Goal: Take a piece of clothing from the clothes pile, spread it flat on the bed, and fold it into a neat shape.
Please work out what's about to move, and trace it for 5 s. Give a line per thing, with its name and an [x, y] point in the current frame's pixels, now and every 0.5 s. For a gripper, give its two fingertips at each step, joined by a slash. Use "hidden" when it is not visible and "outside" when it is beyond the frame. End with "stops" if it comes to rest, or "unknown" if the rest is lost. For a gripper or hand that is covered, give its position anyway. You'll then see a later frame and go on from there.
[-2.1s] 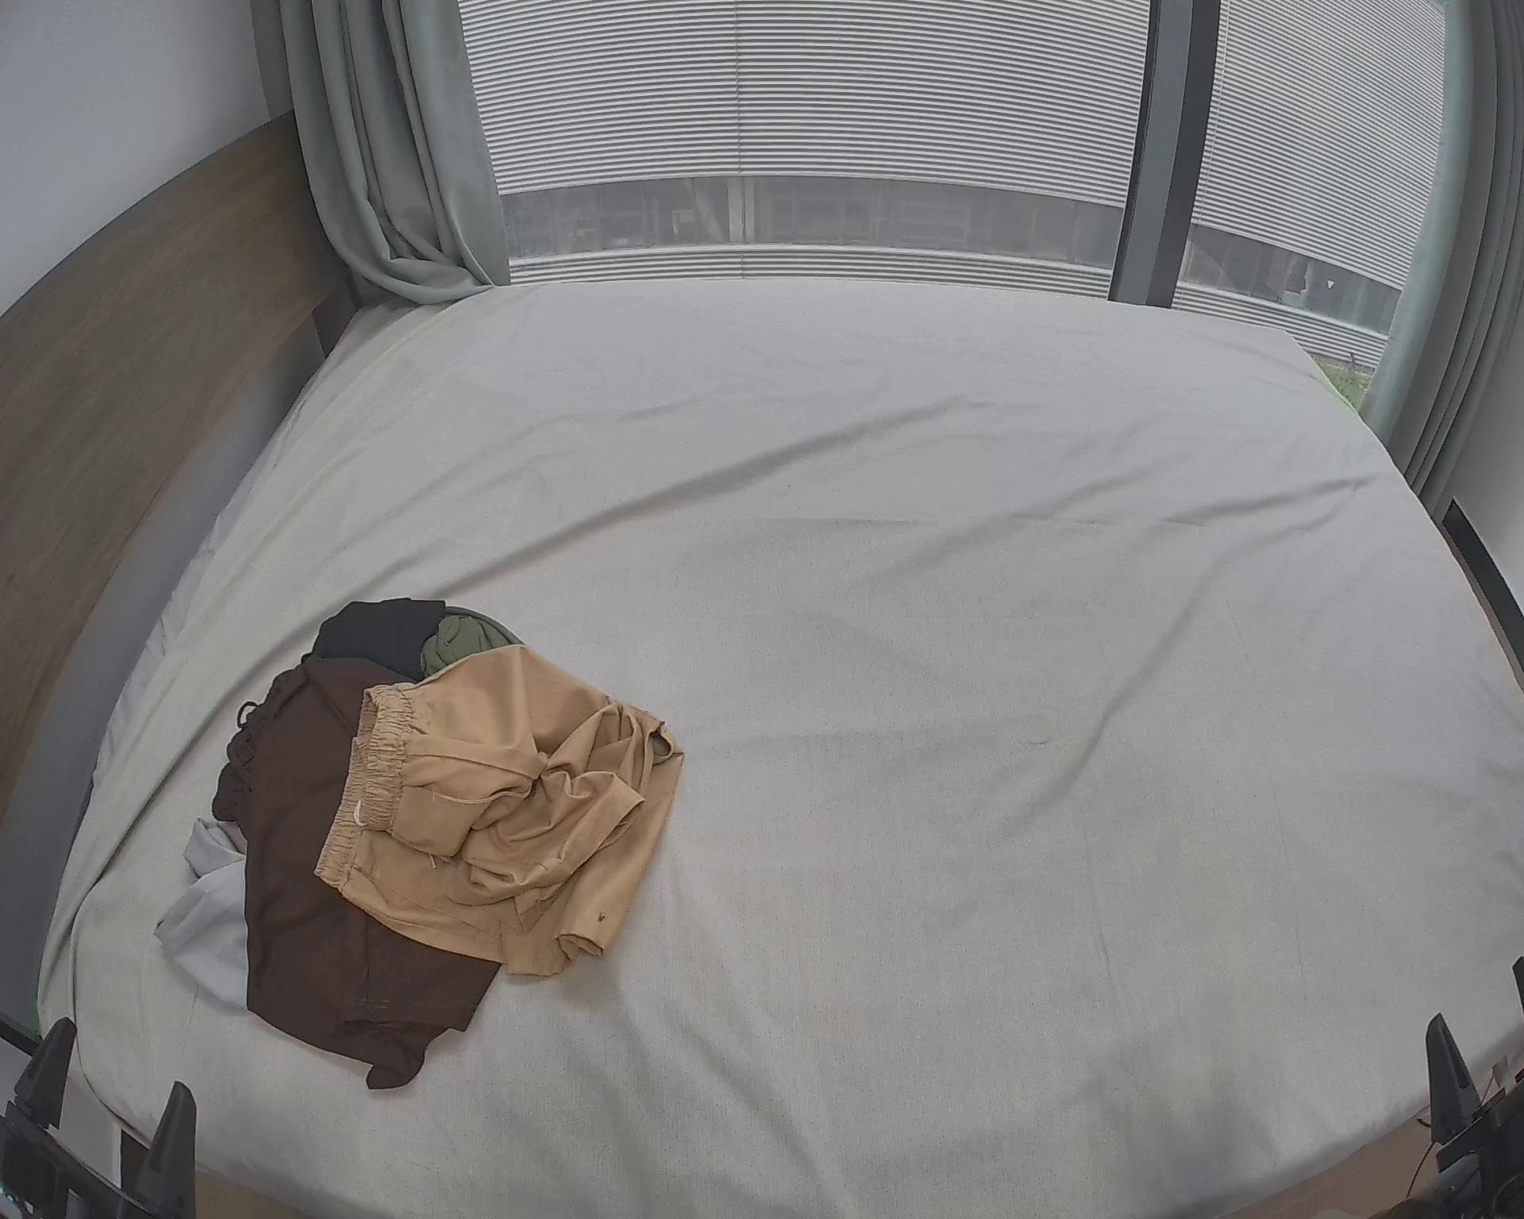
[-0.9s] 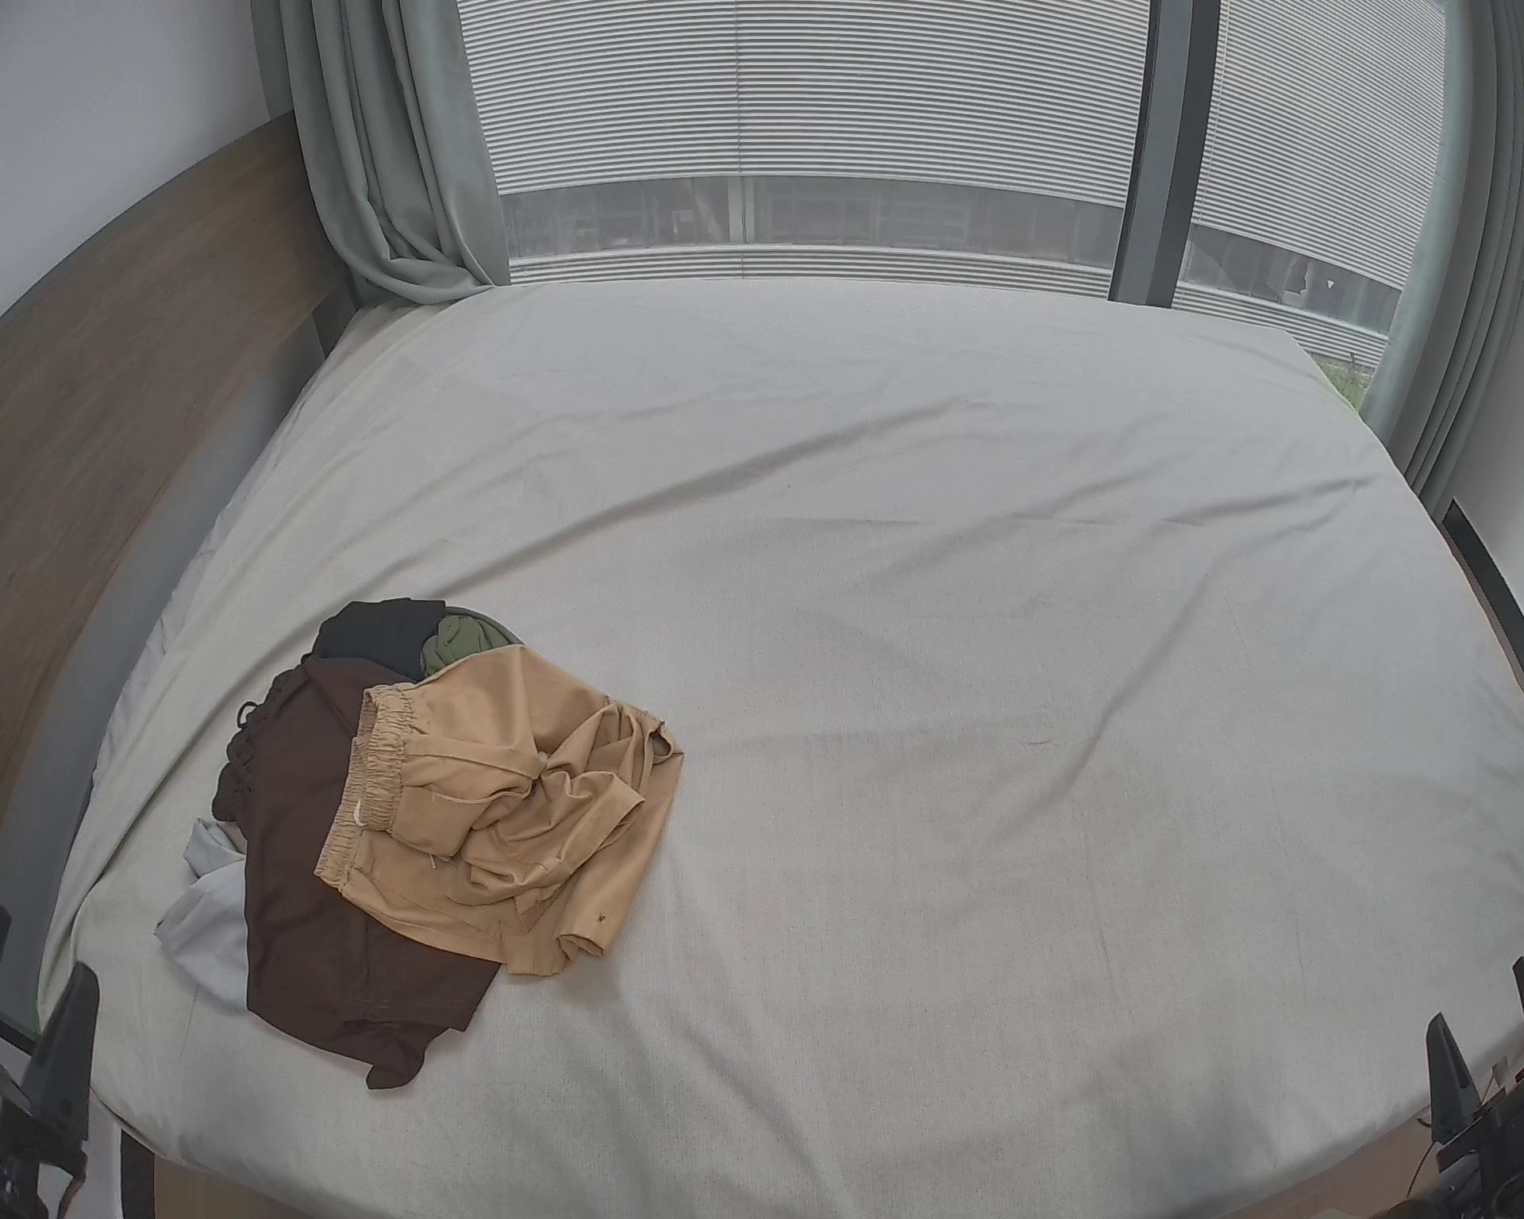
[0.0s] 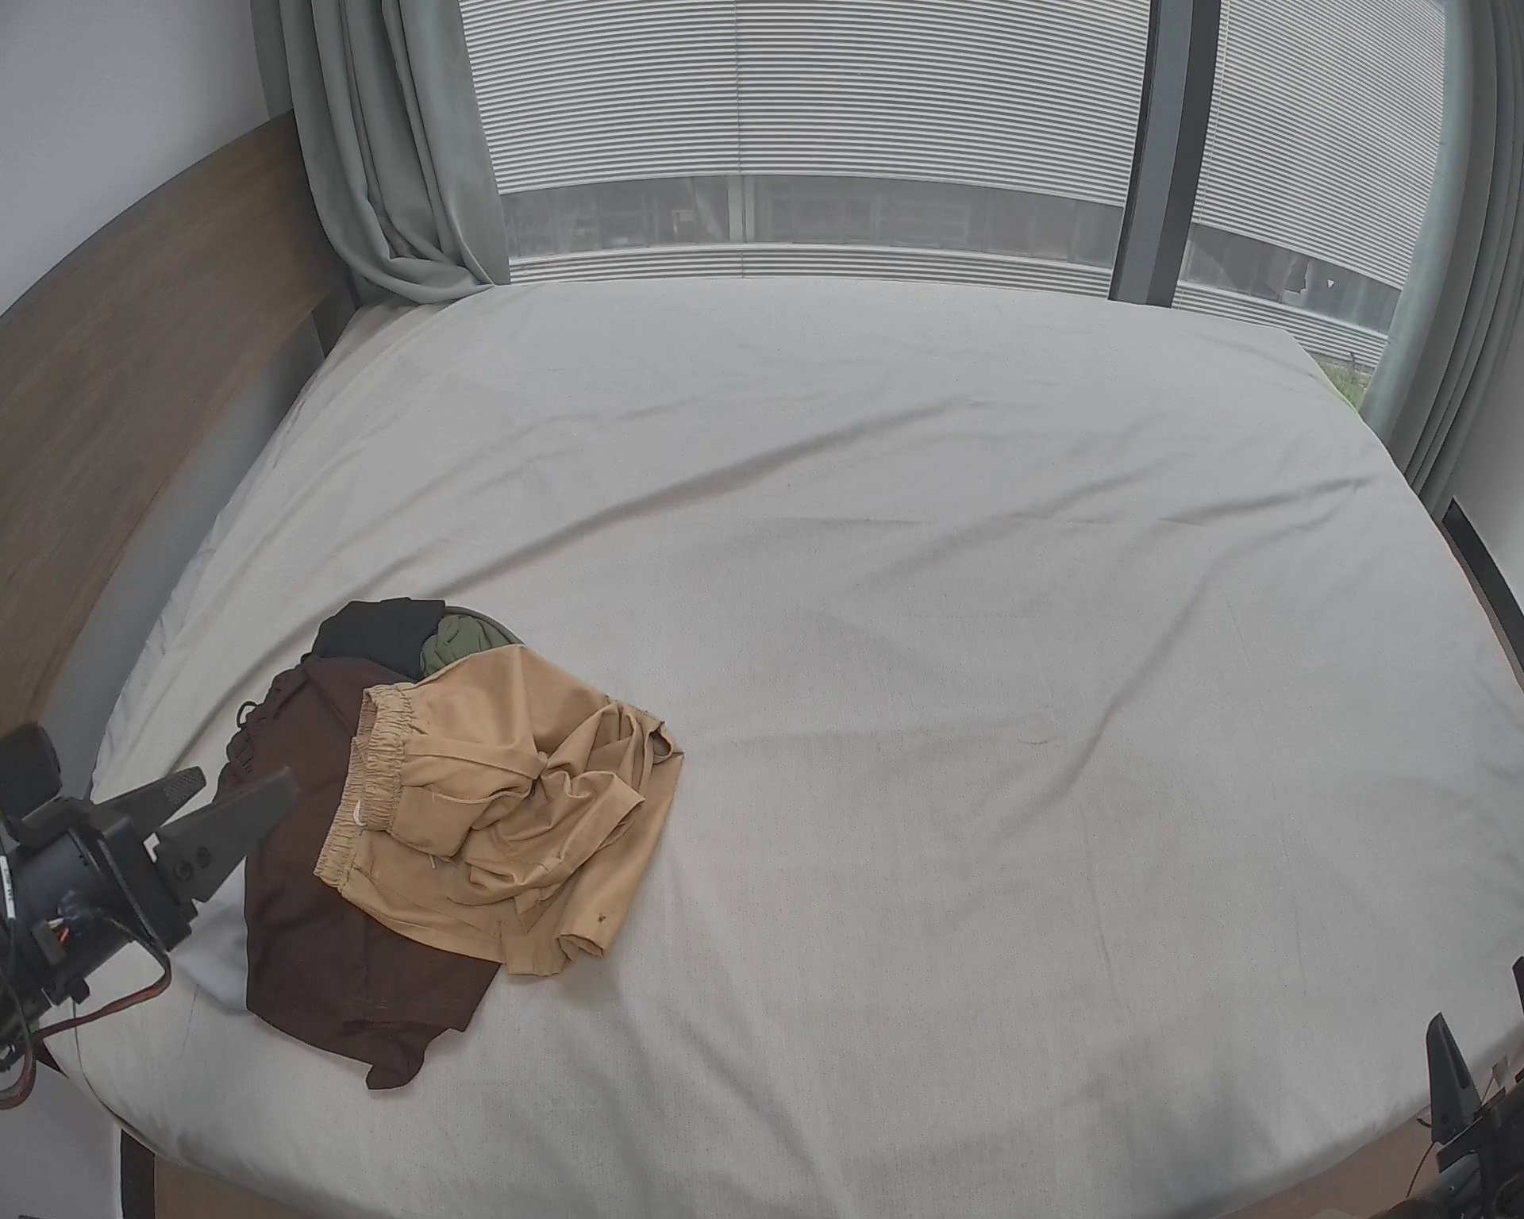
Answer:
robot's left gripper: [195, 771]/[280, 776] [247, 760]/[327, 753] [292, 745]/[371, 738] [329, 743]/[405, 736] [358, 755]/[429, 745] [387, 759]/[450, 750] [416, 769]/[472, 763] [431, 769]/[478, 767] [462, 772]/[465, 772] [469, 709]/[471, 707] [481, 691]/[484, 690]

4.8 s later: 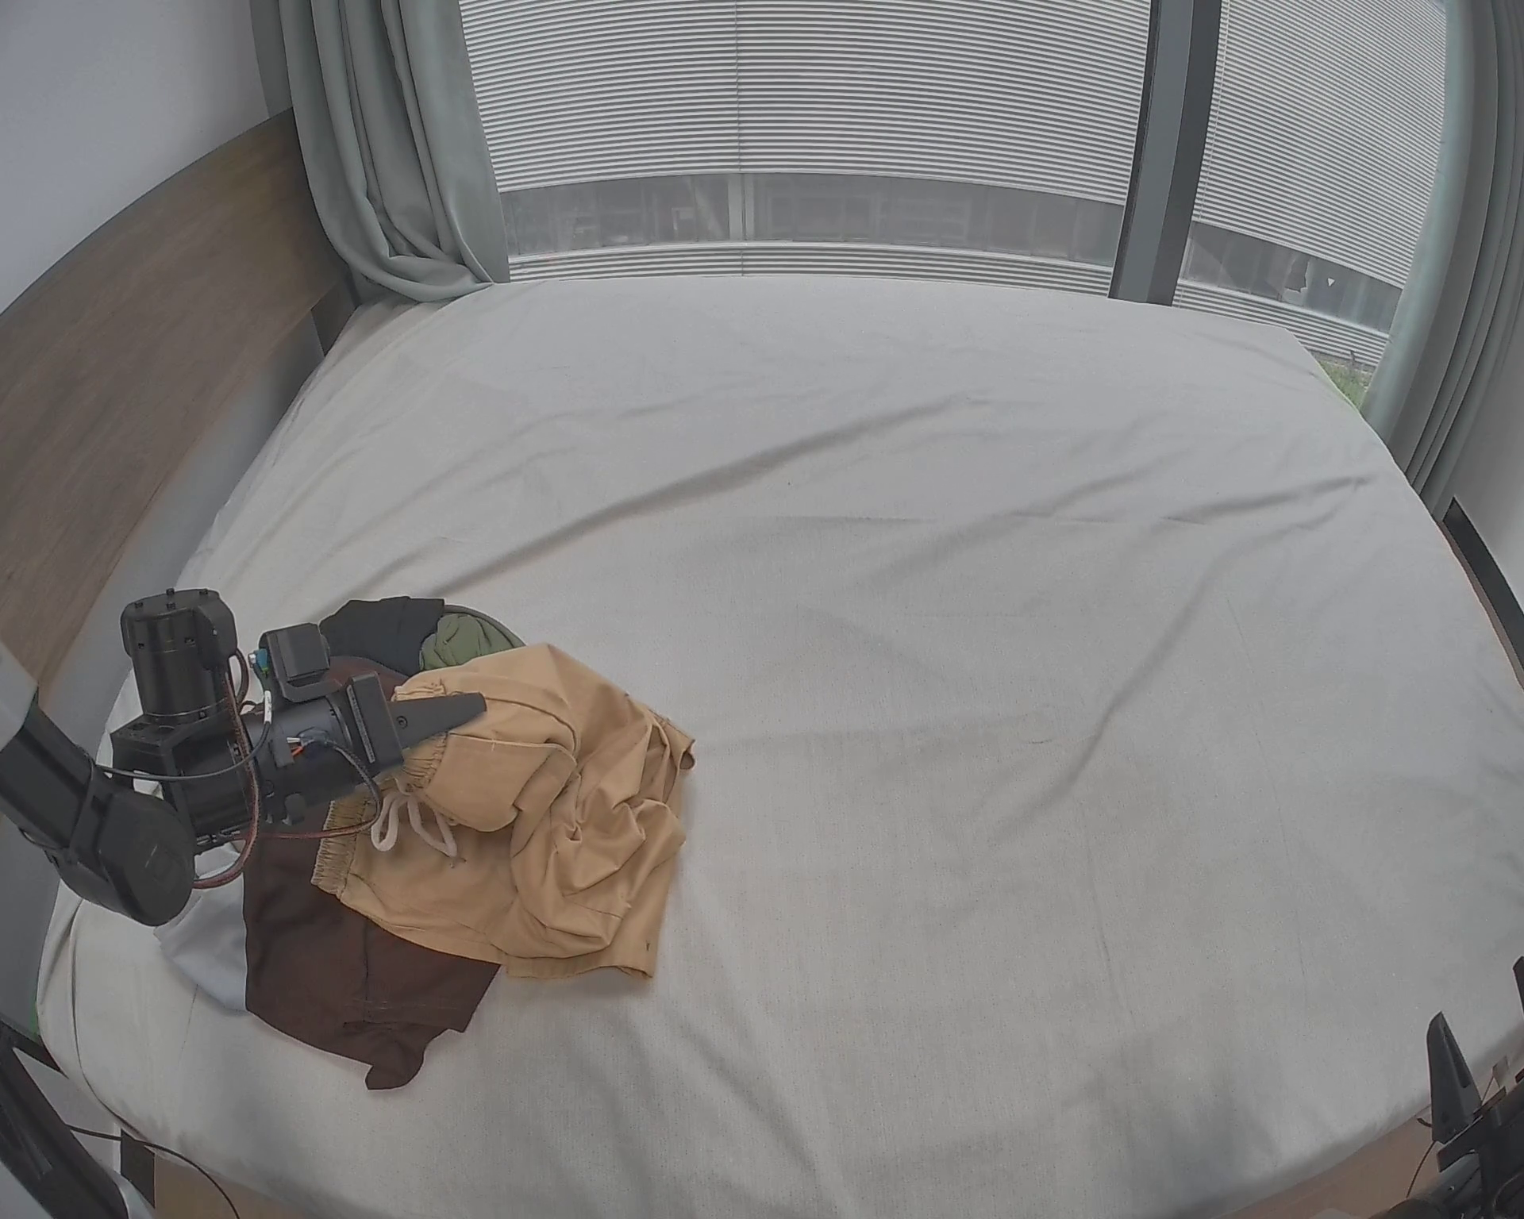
tan drawstring shorts: [517, 814] [520, 813] [526, 802] [552, 790] [619, 779] [714, 765] [803, 768] [876, 792] [920, 798] [964, 804] [929, 817]
robot's left gripper: [476, 702]/[479, 700] [486, 682]/[489, 680] [509, 627]/[512, 623] [550, 556]/[552, 549] [575, 490]/[576, 482] [657, 464]/[656, 453] [805, 430]/[805, 417] [969, 451]/[970, 439] [1130, 423]/[1130, 409] [1163, 380]/[1163, 367] [915, 540]/[915, 530]

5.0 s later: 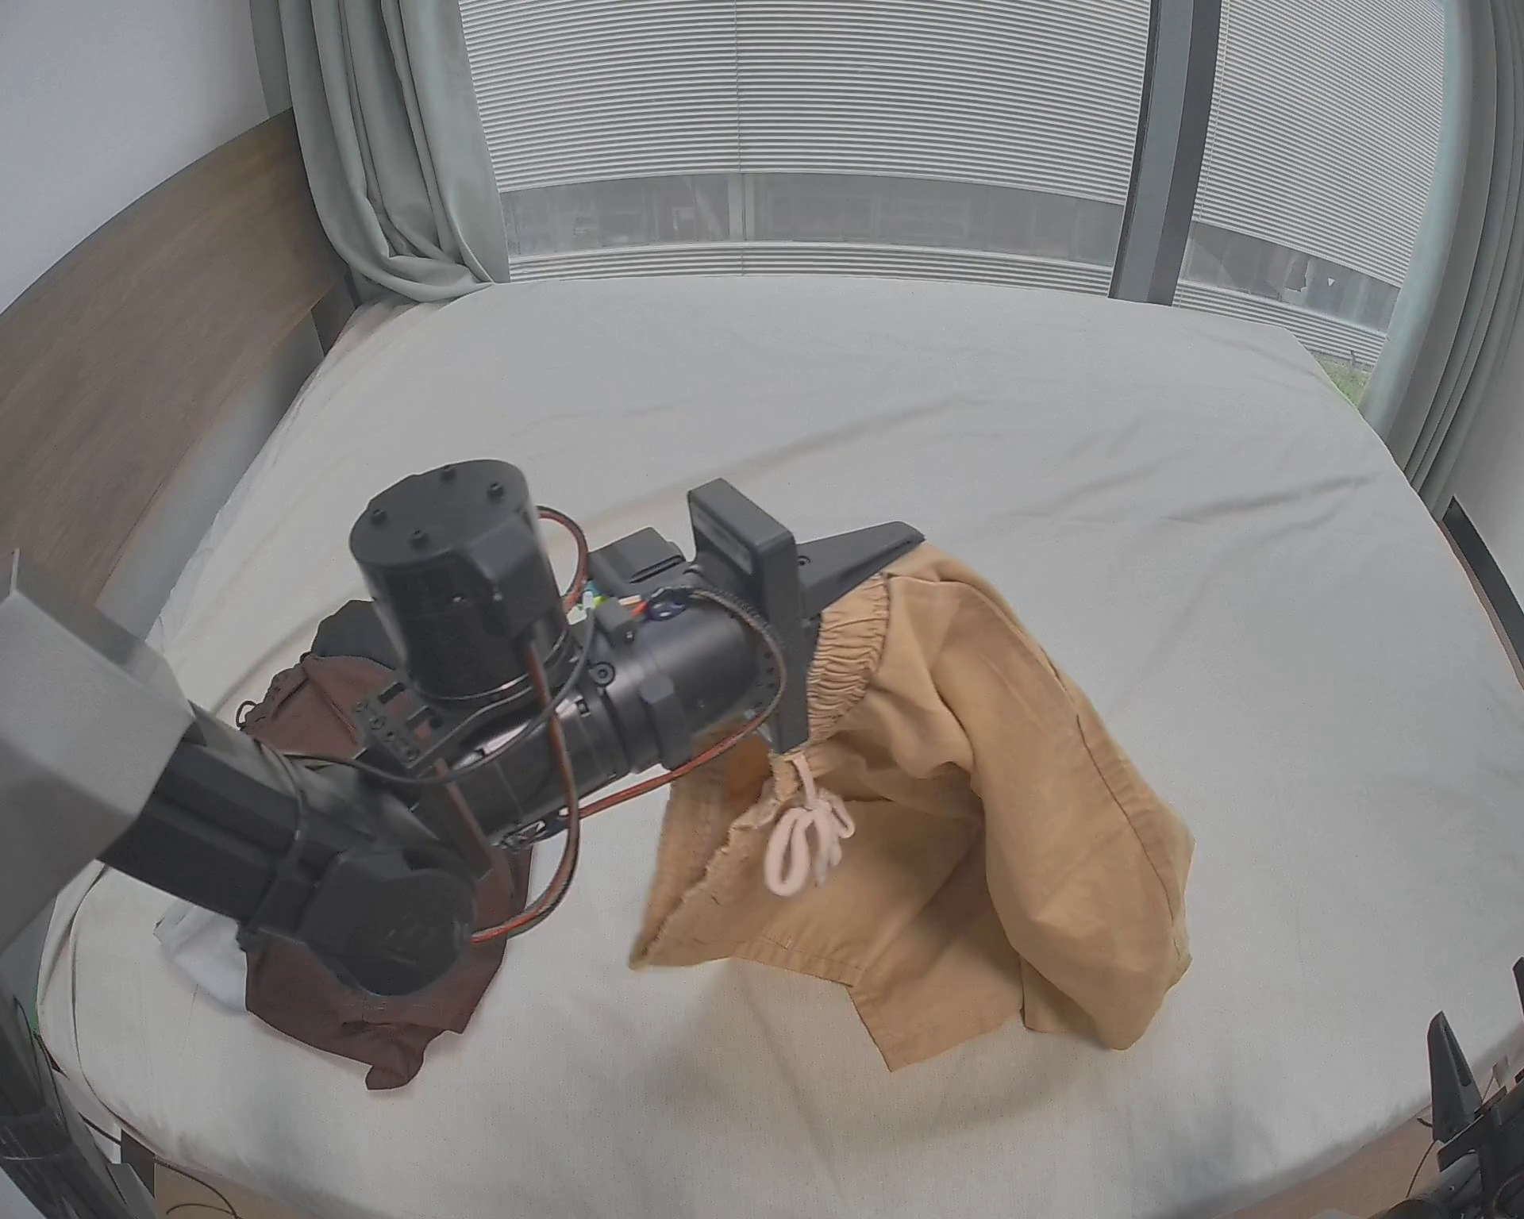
tan drawstring shorts: [929, 817] [860, 821] [826, 845] [821, 847] stops
robot's left gripper: [915, 540]/[915, 530] [732, 554]/[732, 545] [632, 624]/[634, 618] [614, 633]/[616, 627] [618, 639]/[620, 634] [618, 649]/[620, 644] [620, 657]/[622, 652] [620, 653]/[622, 648] [610, 654]/[612, 649] stops
robot's right gripper: [1444, 1009]/[1521, 958] [1444, 1009]/[1521, 958] [1444, 1009]/[1522, 958] [1443, 1010]/[1522, 957] [1479, 983]/outside [1510, 896]/outside [1427, 718]/[1465, 692] [1267, 724]/[1325, 710] [1129, 825]/[1198, 824] [1056, 924]/[1134, 924] [1004, 934]/[1080, 932]

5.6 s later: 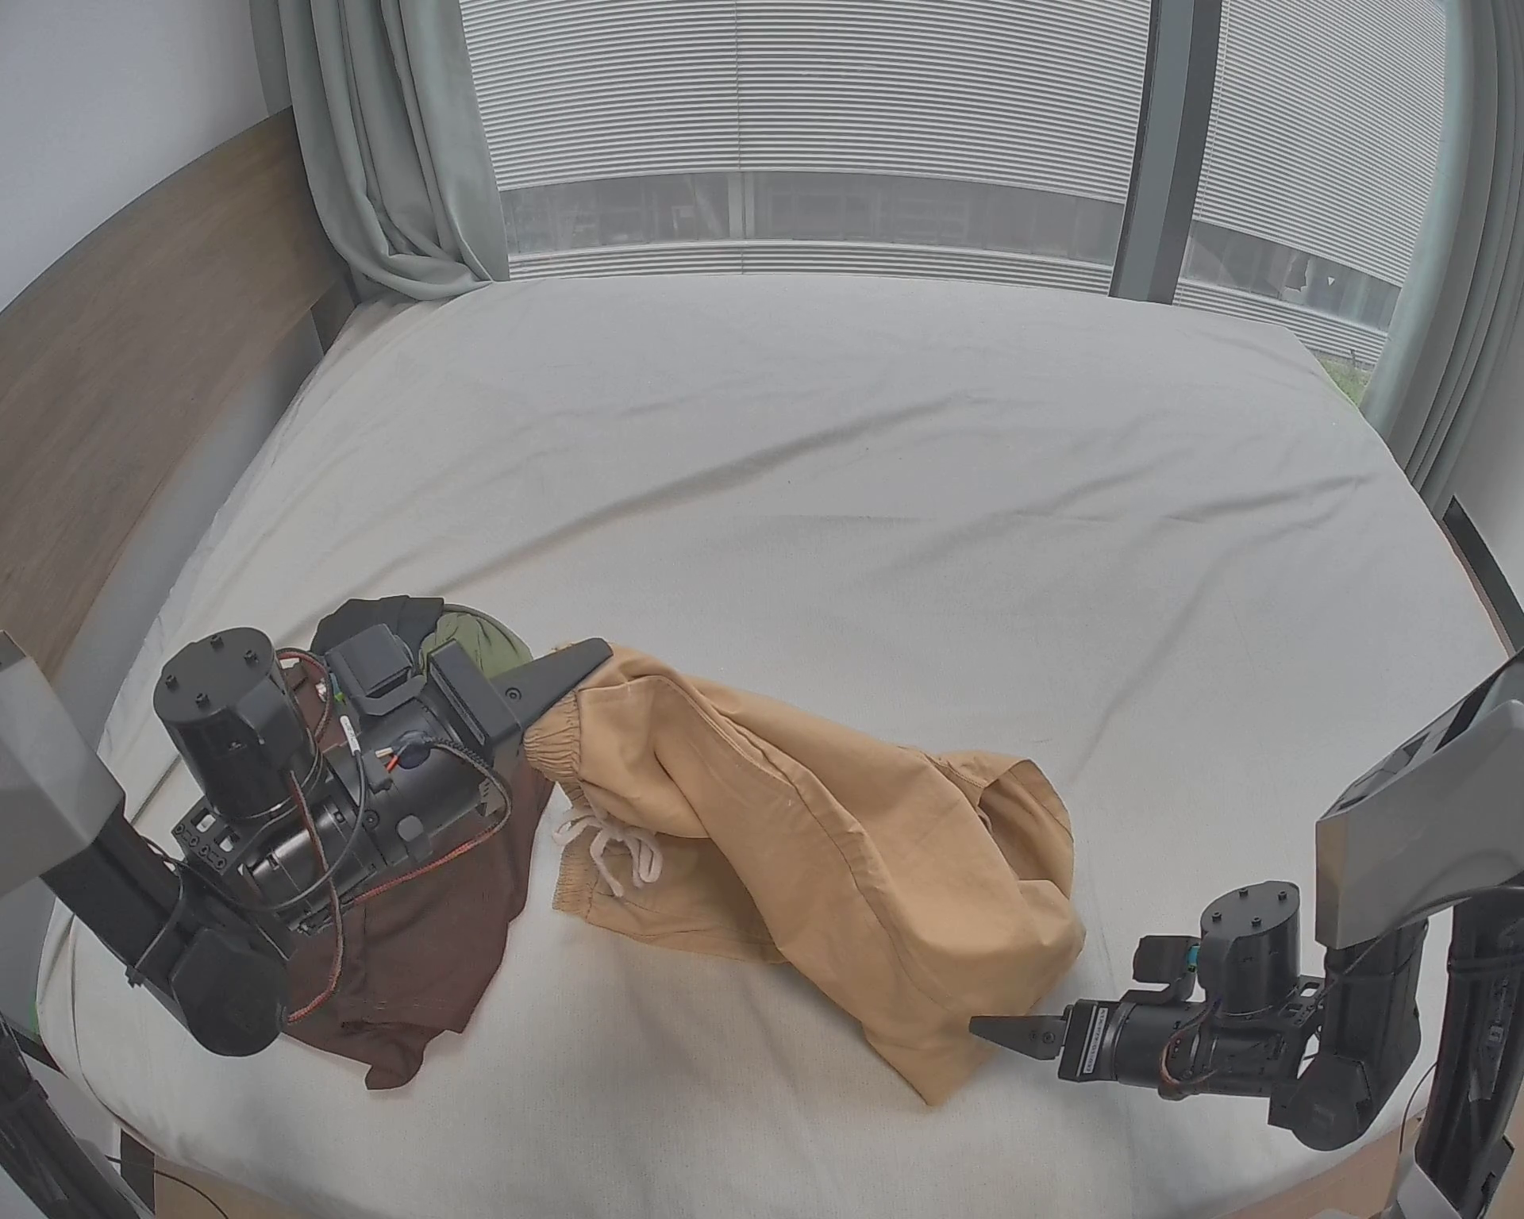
robot's left gripper: [599, 651]/[601, 646] [591, 645]/[593, 640] [590, 642]/[592, 637] [569, 638]/[571, 633] [568, 634]/[570, 629] [573, 647]/[574, 642] [566, 668]/[568, 663] [552, 680]/[554, 676] [562, 720]/[564, 716] stops
robot's right gripper: [978, 1017]/[1056, 1020] [948, 1029]/[1027, 1035] [914, 1024]/[990, 1032] [905, 1003]/[979, 1009] [914, 997]/[971, 1002] [963, 995]/[967, 995] [1052, 880]/[1054, 881] [1121, 753]/[1123, 755] [1104, 801]/[1106, 803] [1075, 836]/[1087, 849] [1018, 849]/[1059, 883]

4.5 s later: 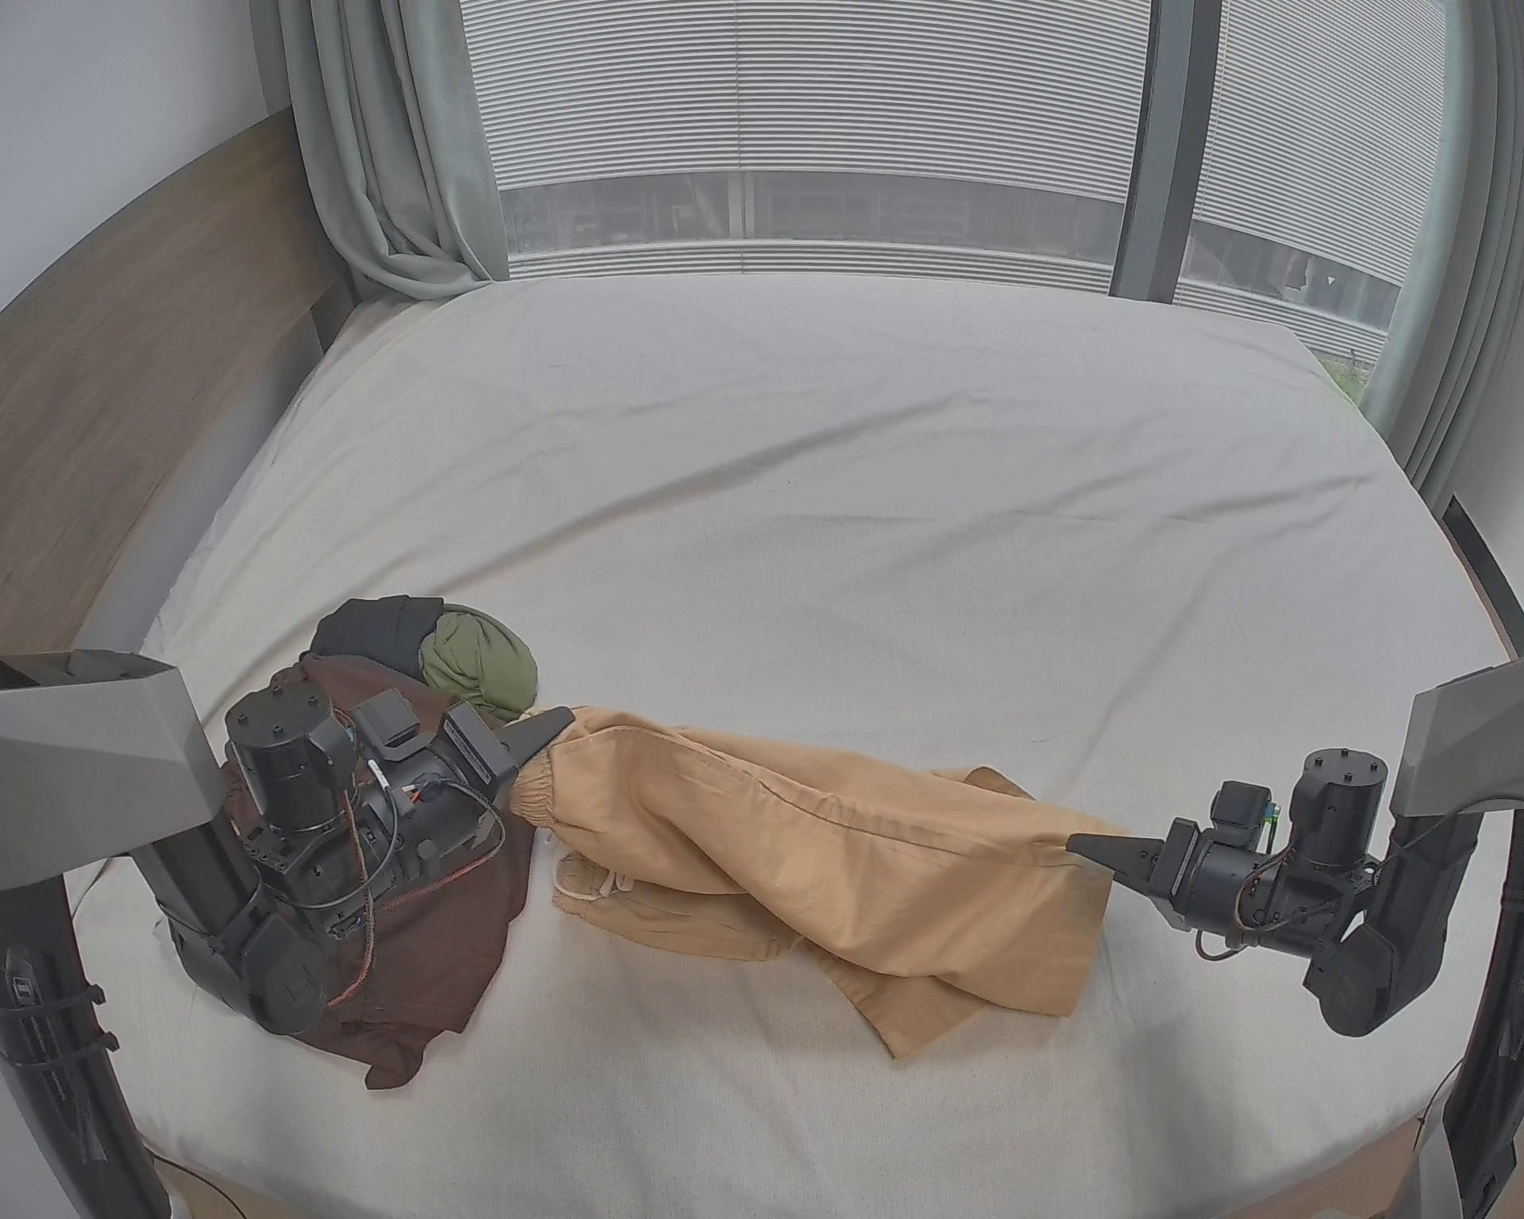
tan drawstring shorts: [824, 864] [824, 869] [824, 869] [824, 867] [817, 848] [823, 838] [830, 826] [826, 812] [831, 793] [833, 776] [831, 770]
robot's left gripper: [565, 718]/[567, 714] [566, 717]/[568, 713] [566, 716]/[568, 712] [566, 711]/[568, 706] [564, 684]/[566, 680] [566, 675]/[568, 672] [550, 667]/[552, 664] [517, 648]/[519, 644] [505, 643]/[507, 639] [494, 635]/[497, 631] [481, 626]/[484, 622]
robot's right gripper: [1075, 836]/[1087, 849] [1018, 849]/[1059, 883] [982, 887]/[1026, 913] [1013, 903]/[1015, 904] [1051, 853]/[1053, 854] [1068, 782]/[1070, 783] [1112, 719]/[1113, 721] [1130, 687]/[1131, 688] [1161, 638]/[1162, 640] [1177, 613]/[1178, 616] [1192, 599]/[1193, 601]

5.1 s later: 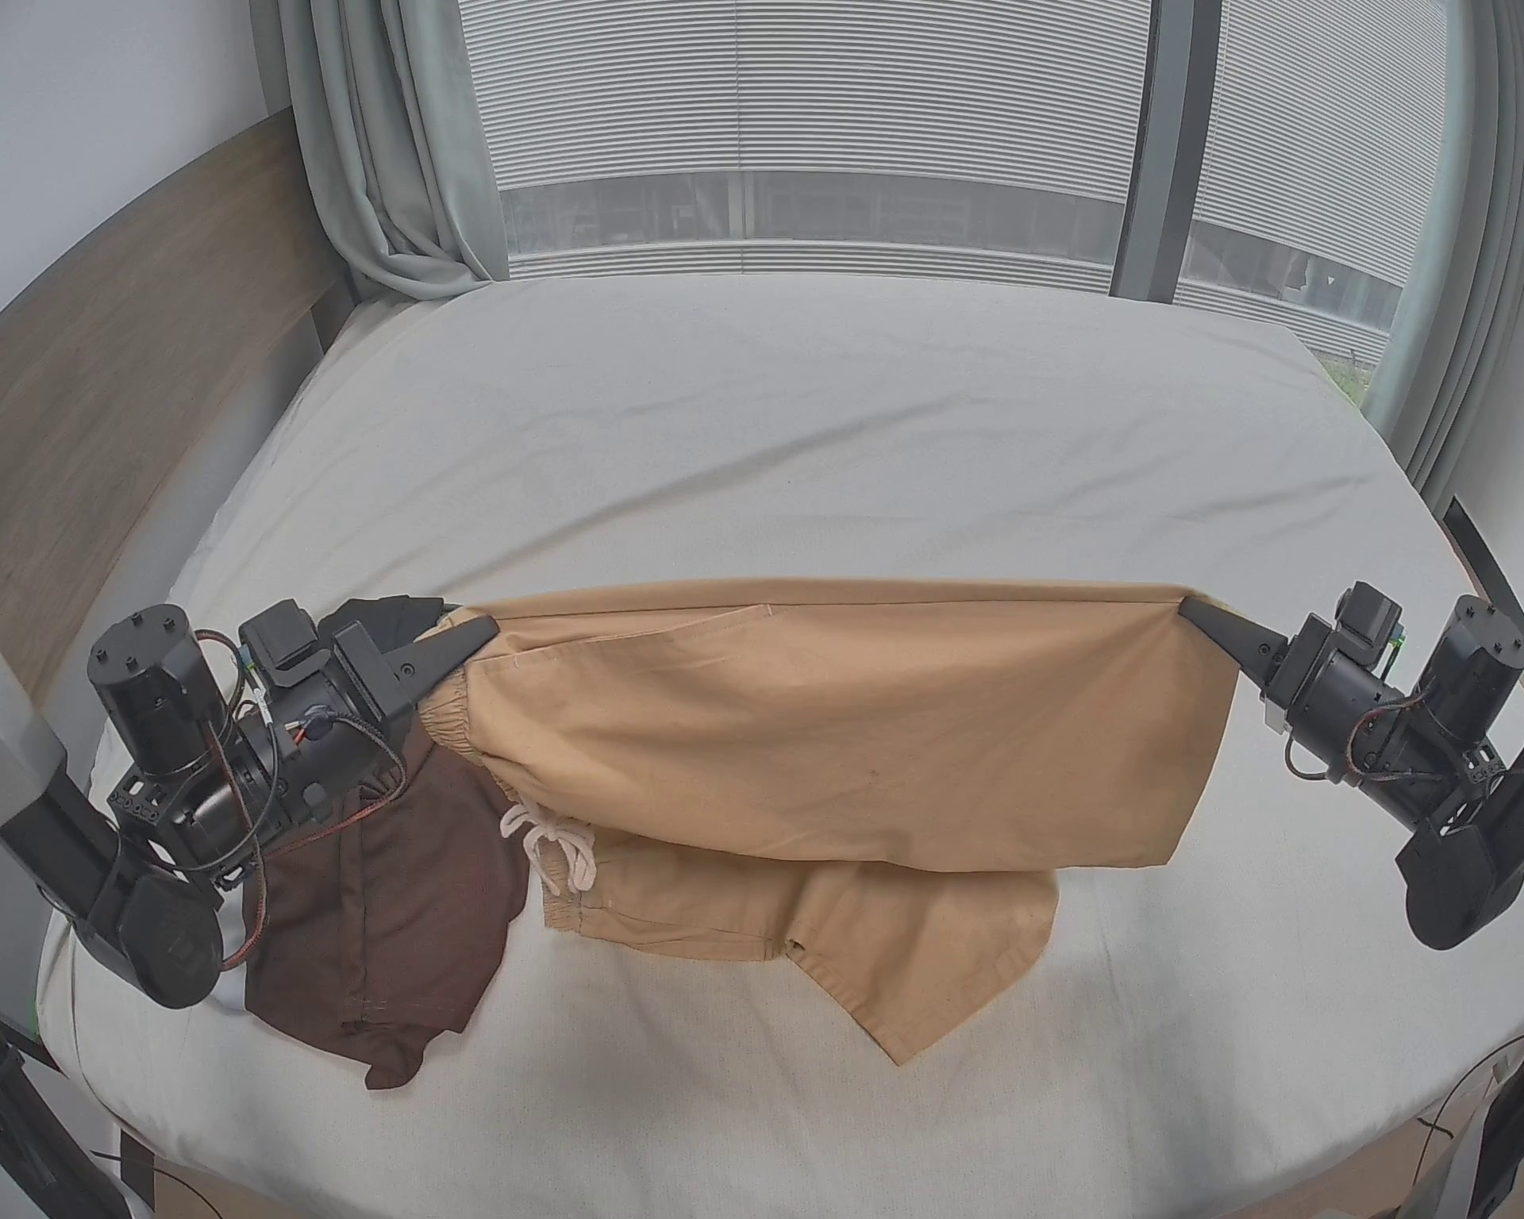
robot's left gripper: [482, 626]/[483, 622] [480, 601]/[482, 597] [503, 589]/[505, 585] [528, 592]/[530, 589] [542, 582]/[544, 579] [562, 573]/[564, 569] [572, 578]/[574, 574] [558, 609]/[594, 550] [550, 617]/[589, 553] [528, 659]/[572, 601] [525, 690]/[580, 647]
robot's right gripper: [1193, 598]/[1194, 601] [1185, 576]/[1186, 579] [1146, 562]/[1148, 565] [1120, 566]/[1122, 568] [1108, 560]/[1110, 562] [1090, 577]/[1091, 579] [1079, 592]/[1080, 593] [1072, 603]/[1102, 640] [1071, 703]/[1110, 740] [1068, 774]/[1113, 809] [1040, 850]/[1091, 876]

